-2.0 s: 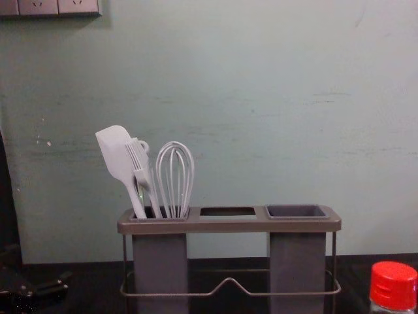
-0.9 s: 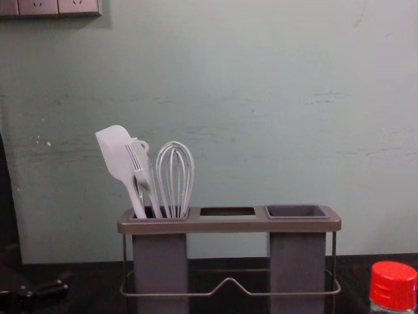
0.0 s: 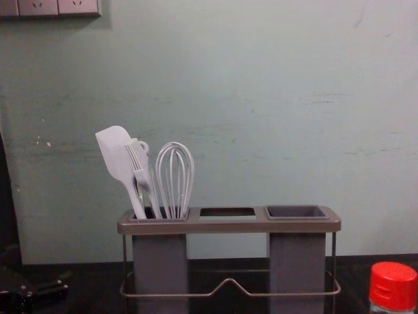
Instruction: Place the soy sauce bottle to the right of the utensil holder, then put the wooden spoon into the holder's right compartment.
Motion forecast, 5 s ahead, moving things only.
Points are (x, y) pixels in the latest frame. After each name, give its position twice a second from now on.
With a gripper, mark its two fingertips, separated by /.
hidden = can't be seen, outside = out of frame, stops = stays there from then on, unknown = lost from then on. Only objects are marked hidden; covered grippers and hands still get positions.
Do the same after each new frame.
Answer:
soy sauce bottle with red cap: (393, 298) (393, 298) (393, 298) (393, 298) (393, 298) (398, 296) (412, 301) (404, 279) (383, 264) (372, 263) (369, 264)
right gripper: outside outside outside (358, 310)/(405, 258) (347, 295)/(389, 256) (352, 286)/(380, 261) (391, 253)/(410, 238) (386, 223)/(406, 211) (359, 213)/(379, 203) (347, 212)/(368, 203) (344, 212)/(370, 200)

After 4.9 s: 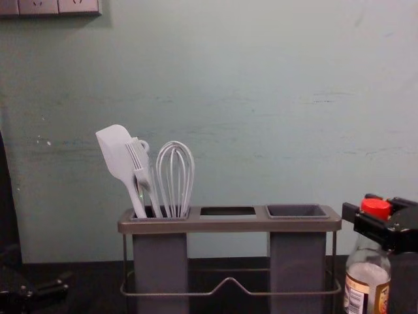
right gripper: (345, 211)/(368, 201) (341, 214)/(380, 193) (336, 217)/(392, 184) outside outside outside outside outside outside outside outside

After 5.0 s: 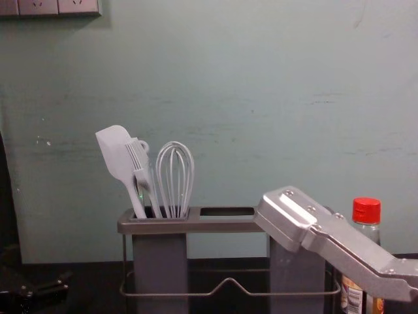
wooden spoon: hidden hidden hidden hidden hidden hidden hidden hidden (350, 266) (354, 223) (353, 211)
right gripper: outside outside outside outside outside outside outside outside (268, 241)/(323, 203) (270, 185)/(329, 151) (269, 168)/(329, 135)

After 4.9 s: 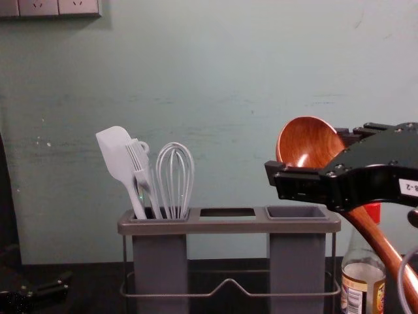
wooden spoon: (354, 214) (348, 197) (289, 128) (275, 128) (272, 142) (283, 176) (289, 199) (286, 211) (276, 215) stops
right gripper: (270, 173)/(329, 139) (266, 150)/(326, 122) (226, 86)/(278, 67) (222, 82)/(273, 65) (227, 95)/(278, 80) (241, 129)/(294, 114) (249, 144)/(303, 130) (263, 116)/(321, 101) (279, 57)/(345, 41) (354, 61)/(404, 43) (402, 162)/(417, 143)

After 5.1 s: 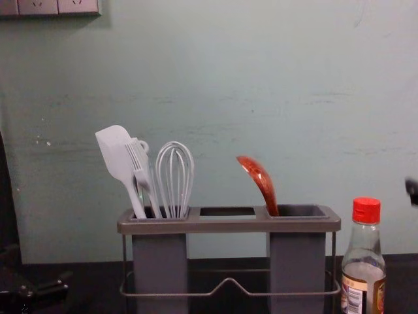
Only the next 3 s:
right gripper: (410, 186)/(417, 167) (406, 246)/(417, 228) (404, 267)/(417, 249) (403, 264)/(417, 246) stops

